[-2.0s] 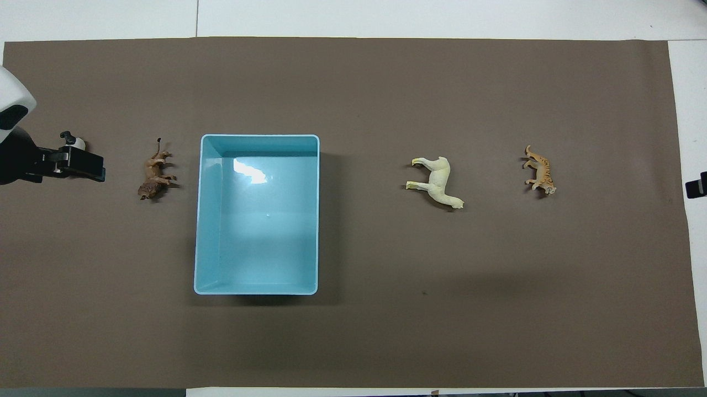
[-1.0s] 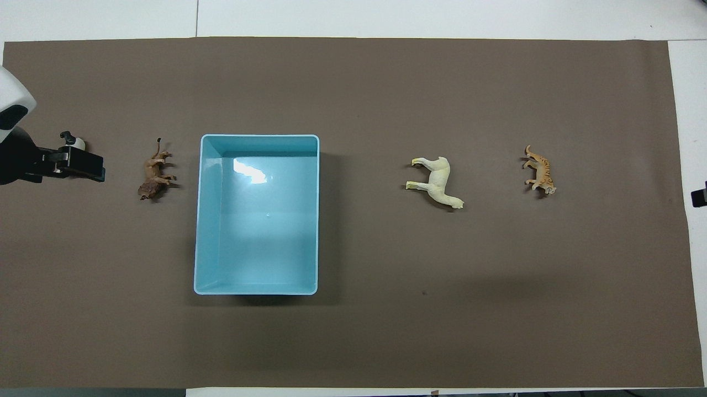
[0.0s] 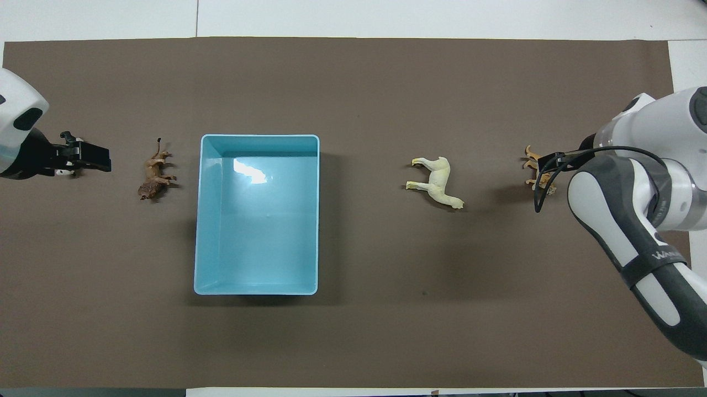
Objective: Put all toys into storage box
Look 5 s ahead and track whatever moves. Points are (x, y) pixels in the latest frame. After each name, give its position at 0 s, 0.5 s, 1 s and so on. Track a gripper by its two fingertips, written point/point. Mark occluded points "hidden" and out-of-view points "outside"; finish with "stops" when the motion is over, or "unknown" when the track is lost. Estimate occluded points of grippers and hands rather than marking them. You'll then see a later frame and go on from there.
brown toy lion: (156, 176) (156, 176) (155, 177) (154, 178) (161, 163) (223, 192) (250, 213) (251, 215) (251, 215) hidden (244, 216)
orange toy tiger: (540, 172) (540, 172) (540, 172) (540, 172) (544, 169) (549, 158) (550, 141) (411, 152) (302, 167) hidden hidden
robot's left gripper: (103, 164)/(49, 169) (146, 165)/(104, 170) (162, 168)/(123, 174) (157, 172)/(142, 175) (145, 151)/(128, 156) (252, 193)/(236, 199) (230, 177)/(186, 187) (106, 142)/(60, 141) (47, 141)/(2, 137) (75, 148)/(34, 143) (85, 161)/(46, 157)
robot's right gripper: (585, 165)/(543, 168) (566, 168)/(528, 172) (563, 174)/(525, 179) (562, 173)/(524, 177) (552, 176)/(529, 177) (554, 171)/(530, 171) (562, 150)/(534, 149) (421, 164)/(388, 155) (275, 206)/(244, 202) (277, 211)/(232, 201) (356, 174)/(310, 161)

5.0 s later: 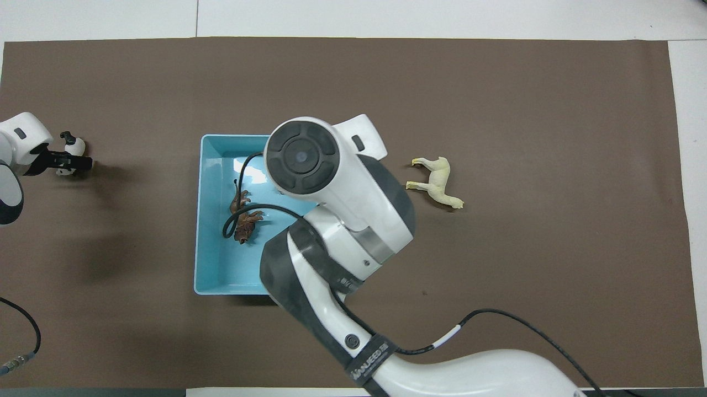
brown toy lion: (244, 216) (244, 216) (244, 216) (244, 216) (244, 216) (242, 216) (239, 217) (239, 217) (236, 221) (232, 227) (232, 227)
toy panda: (71, 154) (72, 152) (99, 134) (184, 148) (262, 201) (274, 212) (272, 223) hidden hidden (266, 230) (266, 230)
cream toy horse: (437, 182) hidden (437, 182) (437, 182) (437, 182) (432, 179) (391, 160) (247, 185) hidden (268, 184) (268, 184)
robot's left gripper: (85, 161)/(46, 157) (78, 158)/(55, 155) (95, 129)/(71, 131) (208, 144)/(182, 152) (264, 201)/(241, 208) (254, 188)/(211, 201) (151, 147)/(97, 158) (124, 175)/(64, 183) (100, 170)/(40, 178) (89, 169)/(29, 175) (88, 169)/(28, 173)
robot's right gripper: (351, 176)/(305, 163) (450, 143)/(408, 131) (462, 169)/(423, 166) (464, 173)/(425, 172) (451, 175)/(425, 174) (441, 167)/(424, 167) (401, 151)/(378, 146) (270, 180)/(246, 175) (279, 190)/(233, 174) (401, 135)/(346, 121) (614, 84)/(558, 84)

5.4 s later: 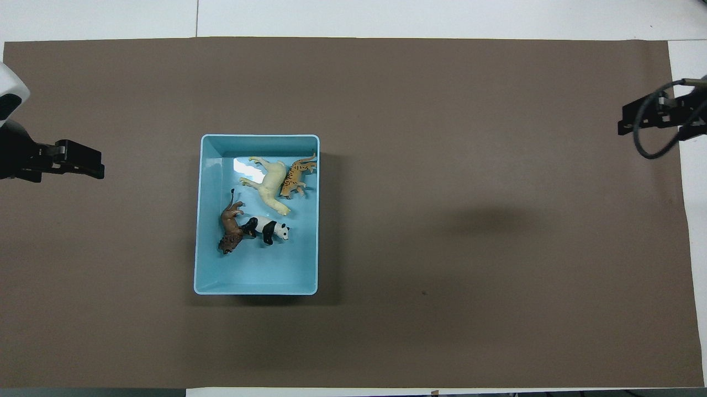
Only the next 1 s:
robot's right gripper: (680, 133)/(623, 128) outside/(695, 185) outside/(700, 182)

